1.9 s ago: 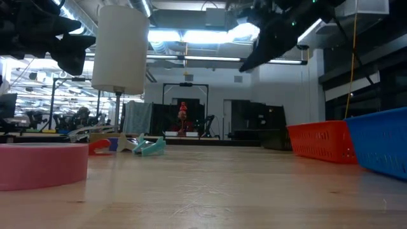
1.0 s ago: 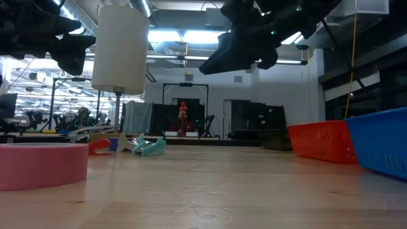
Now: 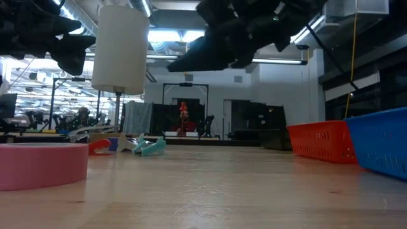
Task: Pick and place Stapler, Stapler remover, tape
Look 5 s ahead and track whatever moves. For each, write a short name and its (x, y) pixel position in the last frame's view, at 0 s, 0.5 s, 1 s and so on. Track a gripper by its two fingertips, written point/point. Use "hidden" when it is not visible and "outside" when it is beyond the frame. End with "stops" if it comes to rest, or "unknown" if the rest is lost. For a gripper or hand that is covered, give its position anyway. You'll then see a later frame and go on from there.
teal staple remover: (149, 146) (149, 146) (149, 146) (150, 146) (150, 145) (153, 138) (162, 97) (200, 67) (237, 46) (264, 60) (289, 92)
robot's right gripper: (172, 68)/(168, 68) (146, 78)/(140, 77) (153, 132)/(147, 127) (161, 141)/(157, 138) (160, 137)/(159, 137) (162, 129)/(162, 129) (170, 89)/(170, 89) (211, 59)/(211, 59) (247, 39)/(247, 39) (272, 51)/(272, 51) (297, 77)/(297, 77)

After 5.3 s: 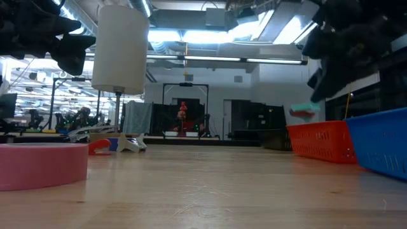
pink tape roll: (39, 166) (39, 166) (39, 166) (39, 166) (39, 166) (39, 166) (39, 166) (39, 166) (61, 126) (82, 85) (106, 43)
robot's right gripper: (312, 101)/(312, 101) (326, 118)/(326, 118) (326, 115)/(323, 118) (297, 71)/(291, 77) (269, 53)/(258, 55) (239, 28)/(219, 25) (137, 5)/(117, 0) (56, 90)/(33, 76) (59, 159)/(38, 139) (90, 159)/(85, 155) (119, 14)/(113, 14)

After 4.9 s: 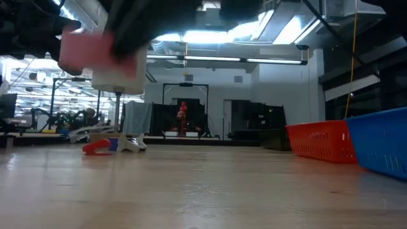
pink tape roll: (99, 53) (135, 3) (177, 44) (202, 74) (232, 94) (261, 113) hidden hidden hidden hidden hidden
robot's right gripper: (118, 54)/(112, 54) outside (185, 35)/(182, 37) (205, 70)/(204, 70) (238, 87)/(237, 87) (264, 118)/(263, 118) (275, 129)/(275, 129) (274, 131)/(275, 131) (278, 132)/(281, 131) (271, 114)/(271, 110) (262, 104)/(260, 97)

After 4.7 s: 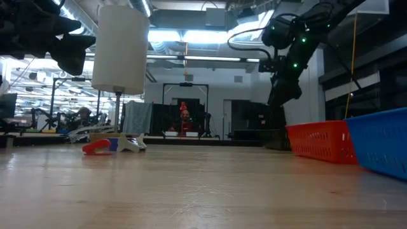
purple tape roll: (114, 144) (114, 144) (114, 144) (114, 144) (114, 144) (114, 144) (114, 144) (114, 144) (114, 137) (166, 38) (178, 8)
beige staple remover: (131, 143) (131, 143) (131, 143) (131, 143) (131, 143) (131, 143) (131, 143) (132, 143) (135, 144) (139, 144) (140, 144)
robot's left gripper: (93, 38)/(79, 26) (93, 38)/(79, 26) (93, 38)/(79, 26) (91, 24)/(76, 5) (107, 54)/(101, 42) (120, 88)/(115, 87) (114, 128)/(108, 131) (120, 143)/(113, 148) (114, 143)/(113, 144) (177, 30)/(176, 28) outside
robot's right gripper: (269, 112)/(268, 106) (251, 91)/(248, 88) (238, 61)/(232, 66) (234, 51)/(230, 60) (233, 49)/(229, 58) (233, 49)/(229, 58) (233, 49)/(229, 59) (233, 49)/(229, 58) (233, 48)/(229, 58) (214, 37)/(212, 45) (189, 3)/(190, 13)

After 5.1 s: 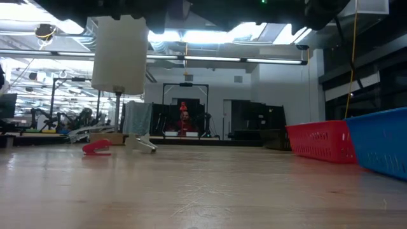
purple tape roll: (179, 5) (182, 6) (178, 15) (197, 48) (223, 87) (246, 90) (261, 82) (274, 87) (287, 112) (287, 113) (287, 125)
robot's left gripper: outside outside (189, 9)/(187, 4) (179, 40)/(176, 32) (175, 52)/(173, 44) (175, 54)/(174, 47) (174, 58)/(173, 50) stops
robot's right gripper: outside/(188, 9) outside/(185, 6) (184, 15)/(184, 17) (188, 47)/(188, 47) (215, 89)/(215, 90) (249, 108)/(247, 109) (252, 78)/(251, 79) (268, 85)/(268, 85) (284, 112)/(285, 112) (285, 112)/(286, 111) (286, 125)/(287, 125)

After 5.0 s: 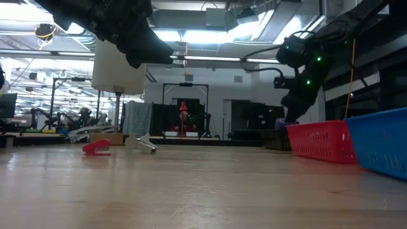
red mini stapler: (97, 148) (97, 148) (97, 148) (97, 148) (97, 148) (97, 148) (97, 148) (97, 148) (113, 136) (153, 108) (185, 65)
robot's left gripper: (172, 61)/(172, 53) (172, 61)/(172, 53) (172, 61)/(172, 53) (173, 59)/(172, 50) (171, 57)/(169, 48) (140, 87)/(136, 79) (110, 111)/(106, 104) (97, 151)/(92, 152) (97, 153)/(95, 153) (148, 120)/(147, 119) (197, 63)/(198, 60)
robot's right gripper: (286, 125)/(287, 125) (286, 128)/(287, 127) (287, 129)/(288, 127) (279, 110)/(280, 109) (264, 93)/(263, 95) (253, 68)/(251, 71) (250, 57)/(248, 60) (250, 57)/(248, 61) (250, 57)/(247, 60) (245, 48)/(243, 53) (219, 41)/(217, 52)

